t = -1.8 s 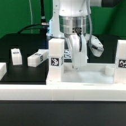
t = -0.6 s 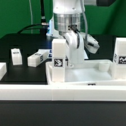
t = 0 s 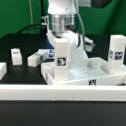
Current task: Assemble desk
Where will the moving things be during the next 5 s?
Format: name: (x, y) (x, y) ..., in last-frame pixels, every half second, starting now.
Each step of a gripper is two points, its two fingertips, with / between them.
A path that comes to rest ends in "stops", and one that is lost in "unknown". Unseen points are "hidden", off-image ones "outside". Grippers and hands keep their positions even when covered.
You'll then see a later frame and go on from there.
white desk top: (83, 72) (79, 71) (79, 69) (85, 68) (86, 68) (82, 67) (78, 66) (72, 66) (70, 67) (73, 70) (75, 72)
white tagged desk leg: (61, 60) (73, 61) (91, 58) (103, 56) (108, 53) (110, 50) (108, 47) (101, 45) hidden hidden hidden
white tagged desk leg: (117, 55) (110, 50) (105, 45) (100, 43) hidden hidden hidden (54, 41) (47, 42) (46, 45) (46, 46)
white tagged desk leg: (38, 58) (38, 58) (38, 58) (38, 58) (38, 58) (38, 58) (38, 58) (38, 58) (37, 58) (36, 58) (35, 58)
gripper: (64, 65)/(65, 65) (57, 64)/(59, 65) (57, 64)/(58, 64) (61, 66)/(63, 66) (61, 66)/(63, 66) (64, 67)/(65, 67) (67, 68)/(68, 67) (68, 68)/(68, 68) (79, 71)/(79, 70) (82, 73)/(82, 73) (84, 76)/(84, 75)

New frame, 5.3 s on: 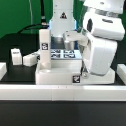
white desk top: (75, 72) (84, 75) (89, 78) (89, 78) (89, 78) (89, 78) (89, 78) (89, 78) (89, 78) (89, 78) (88, 78)
white tagged desk leg: (45, 46) (53, 48) (58, 50) stops
gripper: (85, 76)/(84, 75) (97, 81)/(96, 80) (100, 83)/(100, 81) (100, 82)/(96, 71) (78, 60)/(77, 51) (78, 62)/(78, 53) (59, 61)/(72, 55) (55, 60)/(74, 57) (34, 57)/(61, 56) (24, 56)/(50, 55) (14, 56)/(39, 55)

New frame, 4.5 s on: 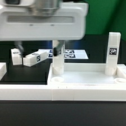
white desk top: (89, 78) (88, 78) (86, 77) stops
gripper: (24, 56)/(50, 55) (14, 56)/(39, 55) (10, 56)/(32, 55) (9, 56)/(30, 56) (5, 55)/(23, 54) (8, 54)/(26, 52) (13, 55)/(30, 53) (15, 55)/(31, 57) (15, 59)/(31, 61) (19, 62)/(35, 64) (19, 62)/(35, 65)

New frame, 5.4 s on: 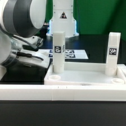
white tagged desk leg: (35, 58) (35, 58) (35, 58) (32, 57) (27, 52) (23, 50) (20, 52) (28, 51) (40, 48) (52, 46) (66, 47)
gripper: (22, 61)/(37, 64) (23, 61)/(39, 63) (27, 61)/(34, 63) (22, 60)/(30, 61) (19, 53)/(27, 53) (14, 52)/(23, 52) (9, 49)/(19, 50) (20, 36)/(31, 36) (16, 37)/(29, 38) (60, 29)/(72, 29) (56, 29)/(69, 29)

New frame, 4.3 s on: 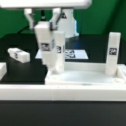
white tagged desk leg: (46, 46) (60, 46) (74, 47) (88, 47) (102, 48) (114, 50) (119, 53) (123, 54) (120, 55) (121, 56) (122, 58)
gripper: (43, 29)/(55, 29) (56, 30)/(69, 29) (78, 27)/(91, 27) (81, 28)/(94, 27) (103, 29)/(116, 29) (113, 33)/(125, 33) (116, 34)/outside (121, 36)/outside (116, 36)/outside (118, 36)/outside (120, 40)/outside

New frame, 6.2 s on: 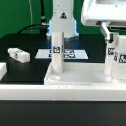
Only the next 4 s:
white tagged desk leg: (121, 59) (121, 59) (121, 59) (121, 59) (121, 59) (121, 59) (120, 59) (119, 59) (119, 59)
gripper: (114, 41)/outside (113, 29)/outside (112, 31)/outside (111, 39)/outside (108, 41)/outside (116, 41)/outside (116, 41)/outside (115, 41)/outside (117, 41)/outside

